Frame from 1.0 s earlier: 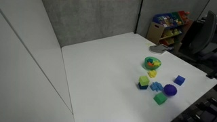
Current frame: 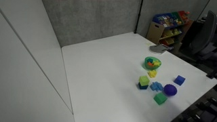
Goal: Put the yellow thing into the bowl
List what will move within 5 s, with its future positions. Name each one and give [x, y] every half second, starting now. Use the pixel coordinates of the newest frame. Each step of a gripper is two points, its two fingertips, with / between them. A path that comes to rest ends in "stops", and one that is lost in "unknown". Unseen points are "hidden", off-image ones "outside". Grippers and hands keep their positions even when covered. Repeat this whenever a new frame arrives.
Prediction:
gripper: outside [195, 53]/[178, 53] [183, 56]/[168, 55] [182, 58]/[167, 56] [177, 60]/[163, 57] [169, 63]/[157, 60] [163, 69]/[152, 65] [163, 69]/[152, 66] [159, 70]/[149, 67] [157, 73]/[147, 71] [155, 76]/[147, 74]

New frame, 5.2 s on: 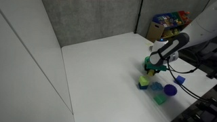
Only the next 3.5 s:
yellow toy: [151, 73] [152, 70] [152, 65] [150, 60] [149, 61] stops
gripper: [154, 75]/[148, 74] [153, 73]/[148, 72] [153, 68]/[148, 68] [152, 61]/[148, 60] [156, 59]/[147, 57] [164, 62]/[153, 61] [173, 58]/[160, 59] [184, 52]/[170, 53]

